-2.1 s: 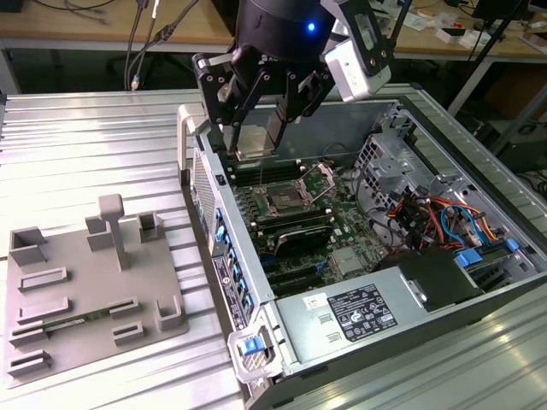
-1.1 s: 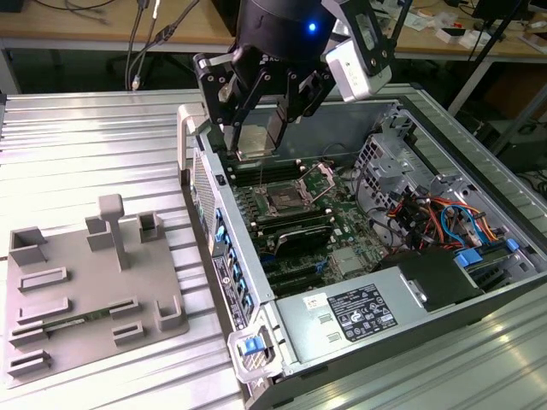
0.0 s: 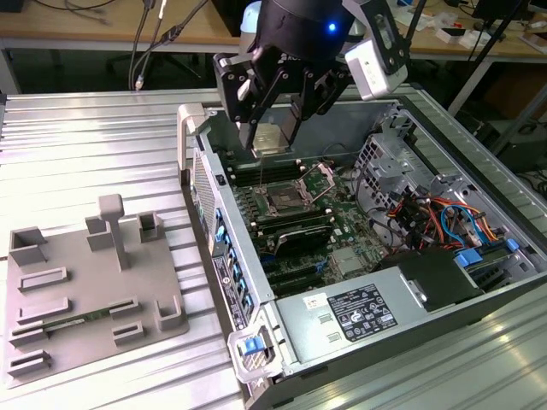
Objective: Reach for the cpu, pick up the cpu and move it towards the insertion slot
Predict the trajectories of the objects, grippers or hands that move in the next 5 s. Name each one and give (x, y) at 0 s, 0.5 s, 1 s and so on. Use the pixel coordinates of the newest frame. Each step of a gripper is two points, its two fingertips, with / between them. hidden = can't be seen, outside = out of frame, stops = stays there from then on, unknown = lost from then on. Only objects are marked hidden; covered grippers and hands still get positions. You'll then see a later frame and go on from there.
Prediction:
square silver CPU chip: (269, 139) (270, 139) (272, 139) (273, 138) (277, 135) (281, 133) (286, 131) (290, 130) (294, 129) (299, 128) (302, 128)
gripper: (282, 143)/(247, 148) (284, 143)/(249, 147) (285, 143)/(250, 147) (287, 142)/(252, 146) (290, 138)/(256, 142) (293, 136)/(260, 139) (297, 135)/(264, 138) (302, 133)/(270, 137) (306, 133)/(275, 136) (310, 132)/(279, 136) (312, 132)/(281, 135)

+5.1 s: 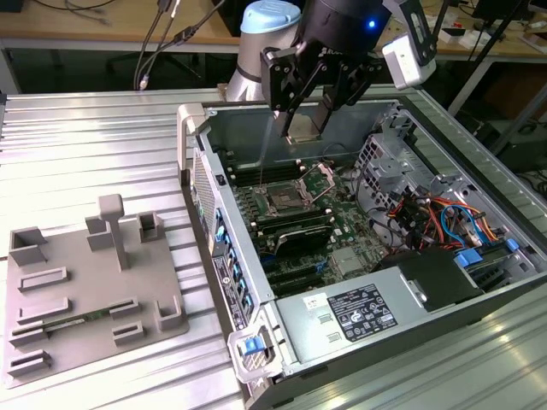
square silver CPU chip: (303, 128) (305, 123) (309, 122) (314, 120) (312, 118) (311, 116) (307, 114) (305, 115) (302, 114) stops
gripper: (313, 132)/(282, 135) (315, 128)/(285, 131) (319, 127)/(289, 129) (323, 125)/(294, 128) (324, 123)/(295, 126) (321, 119)/(293, 121) (317, 117)/(290, 119) (314, 119)/(288, 120) (311, 116)/(285, 117) stops

